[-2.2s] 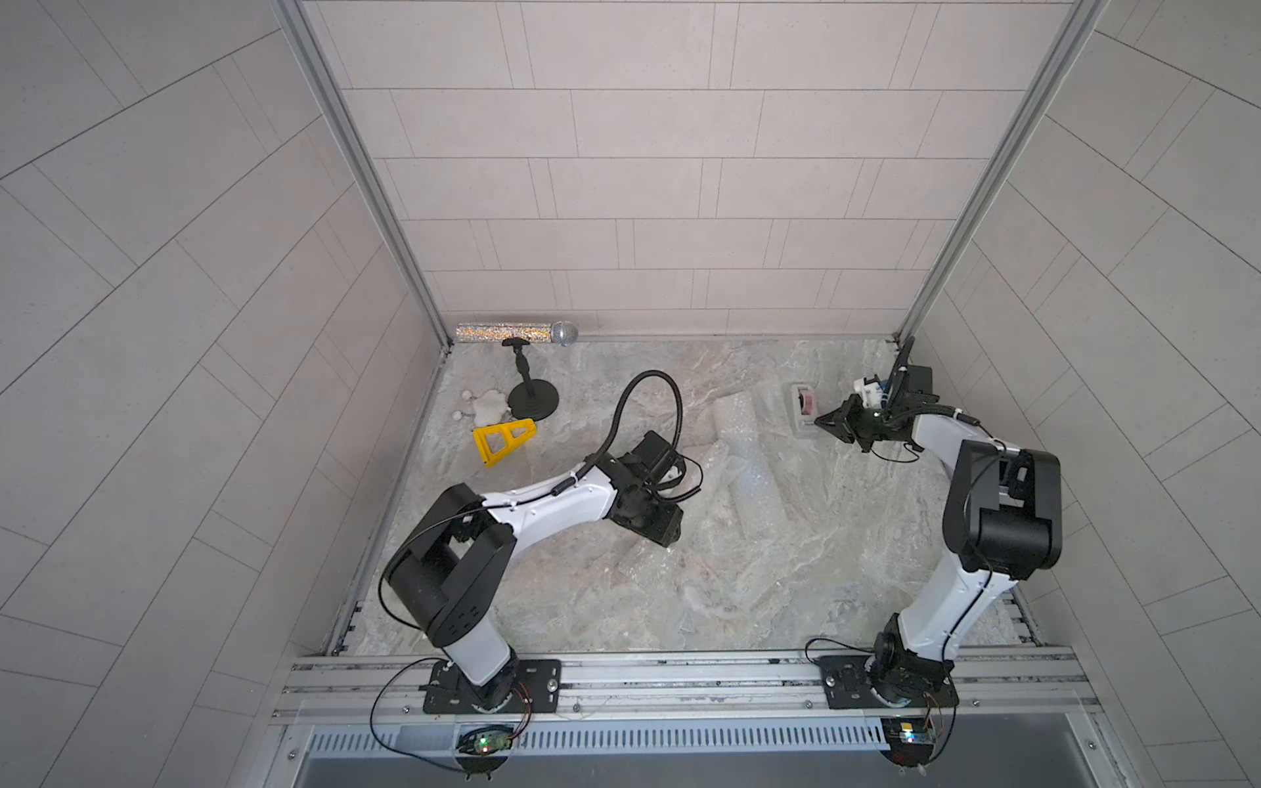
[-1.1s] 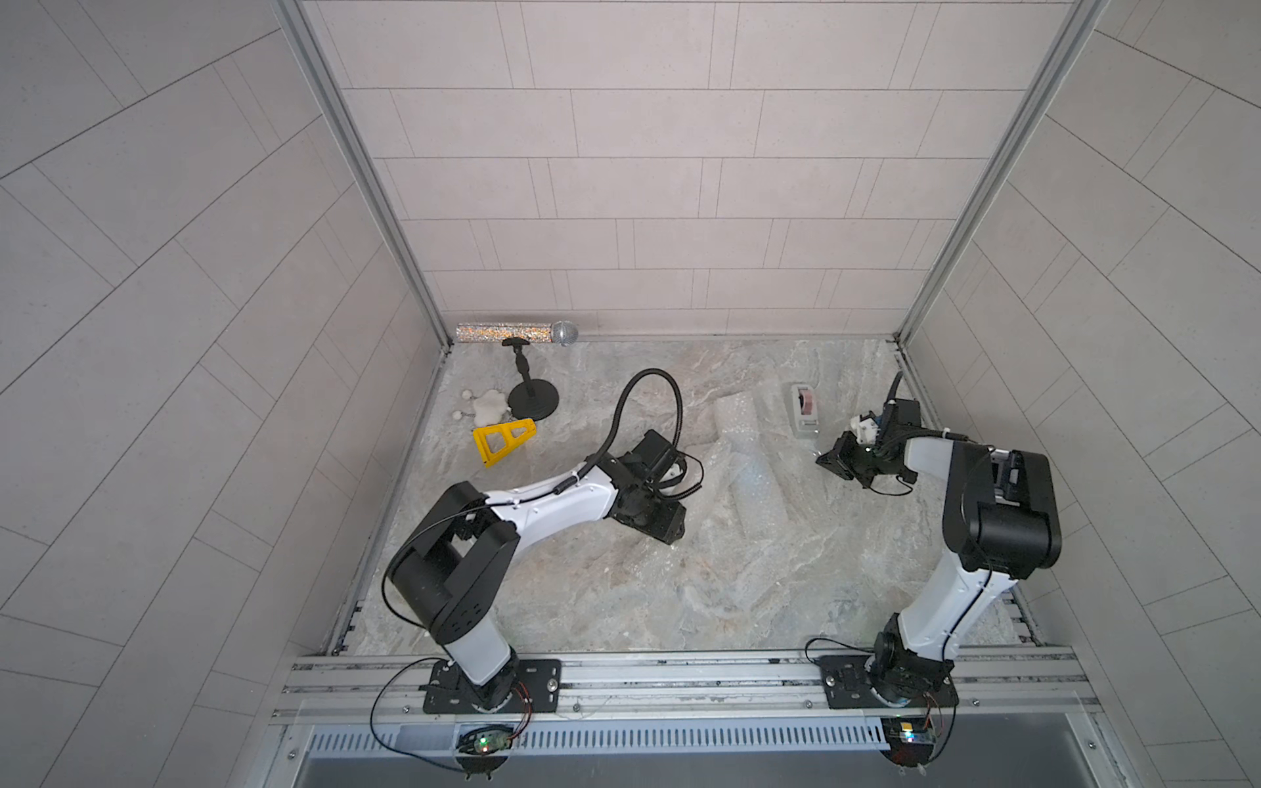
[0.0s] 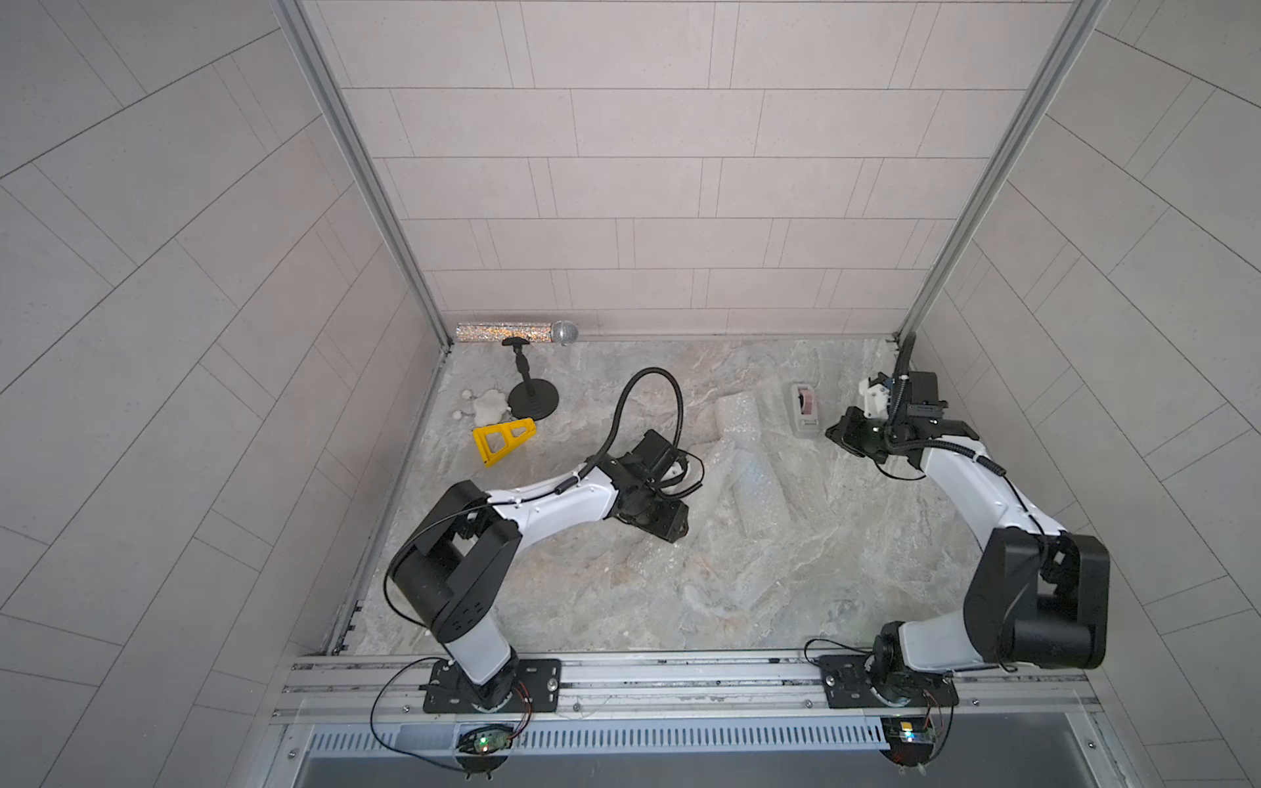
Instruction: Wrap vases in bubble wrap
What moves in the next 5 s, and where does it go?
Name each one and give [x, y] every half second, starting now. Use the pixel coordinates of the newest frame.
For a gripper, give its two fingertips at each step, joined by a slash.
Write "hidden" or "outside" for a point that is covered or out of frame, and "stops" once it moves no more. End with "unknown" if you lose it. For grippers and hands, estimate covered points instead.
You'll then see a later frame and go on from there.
strip of clear tape: [822, 437] [723, 496] [697, 510] [692, 509] stops
left gripper: [676, 542]/[686, 532] [676, 544]/[686, 532] [676, 544]/[686, 532] [676, 545]/[686, 533] [677, 546]/[687, 535] [683, 532]/[692, 519] [692, 508]/[699, 491] [688, 506]/[696, 487] [656, 485]/[664, 469] [664, 483]/[674, 466] [671, 488]/[679, 475]
right gripper: [826, 435]/[826, 429] [725, 492]/[725, 487] [699, 506]/[699, 502] [694, 505]/[694, 501] [690, 504]/[690, 500] stops

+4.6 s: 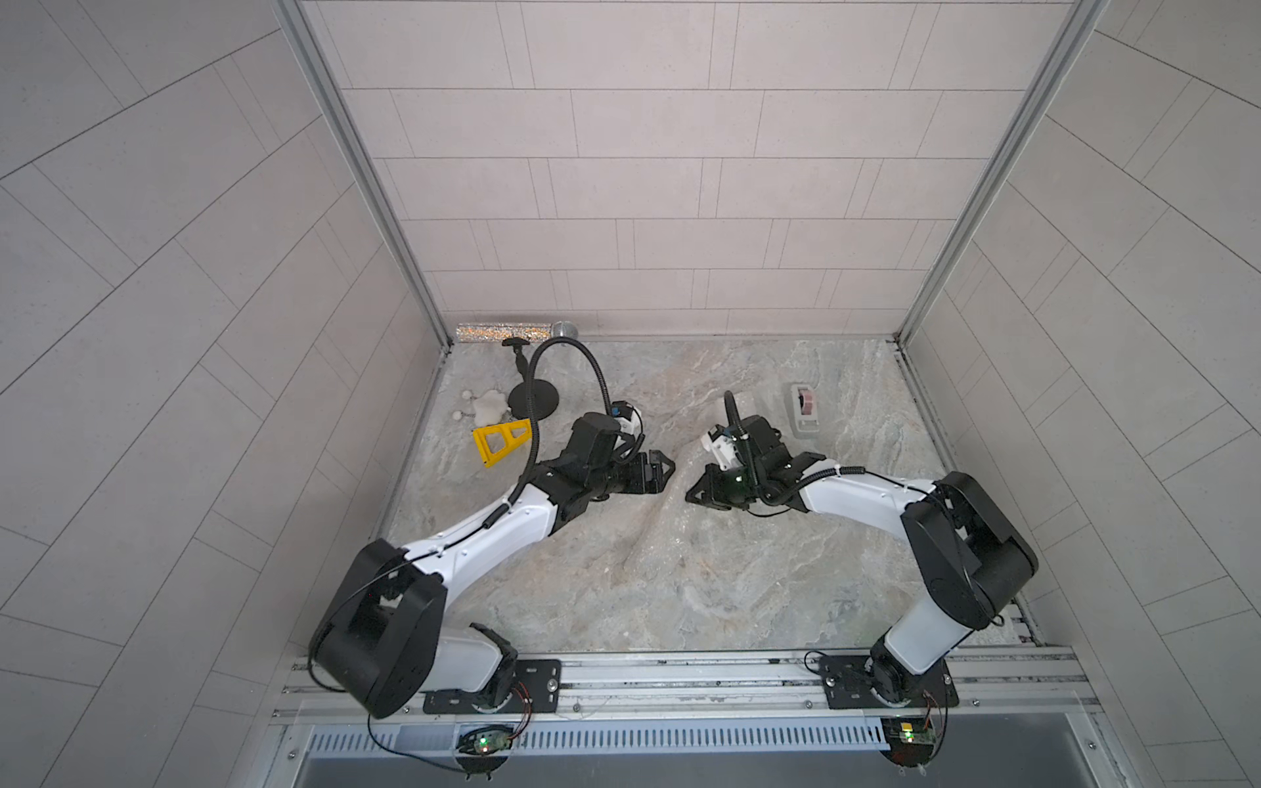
left gripper: [666, 483]/[676, 465] [673, 489]/[680, 478] [678, 496]/[684, 489] [679, 496]/[685, 490] [678, 494]/[684, 489] [678, 494]/[684, 489] [678, 494]/[684, 488] [678, 492]/[686, 484] [670, 490]/[676, 482] stops

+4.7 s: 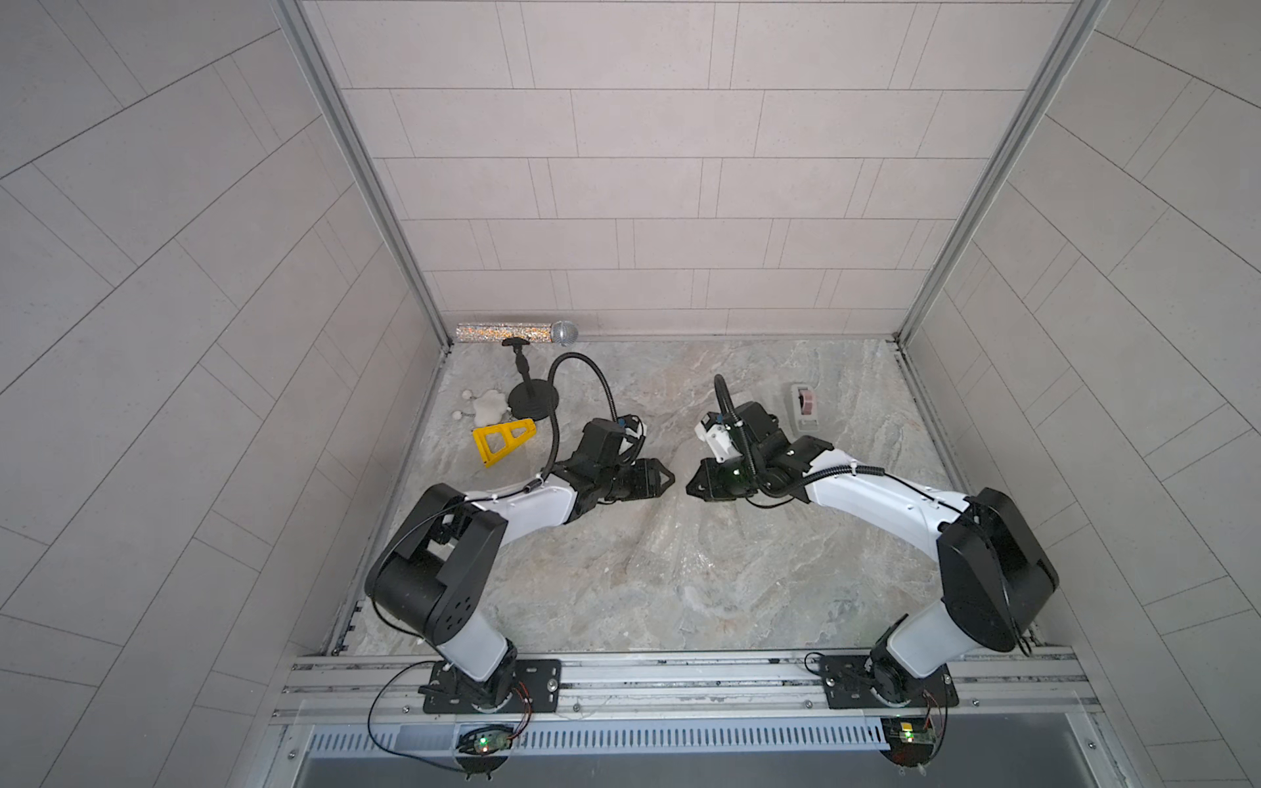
left gripper: [670, 485]/[676, 477] [666, 497]/[672, 489] [662, 510]/[668, 502] [661, 519]/[667, 511] [660, 517]/[666, 509] [635, 492]/[641, 482] [532, 467]/[542, 456] [523, 491]/[532, 481] [543, 472]/[549, 448] stops
right gripper: [688, 494]/[686, 487] [679, 492]/[677, 484] [671, 490]/[668, 482] [667, 491]/[662, 482] [670, 494]/[662, 482] [690, 474]/[683, 463] [832, 457]/[832, 443] [820, 483]/[820, 466] [806, 482]/[808, 450] stops

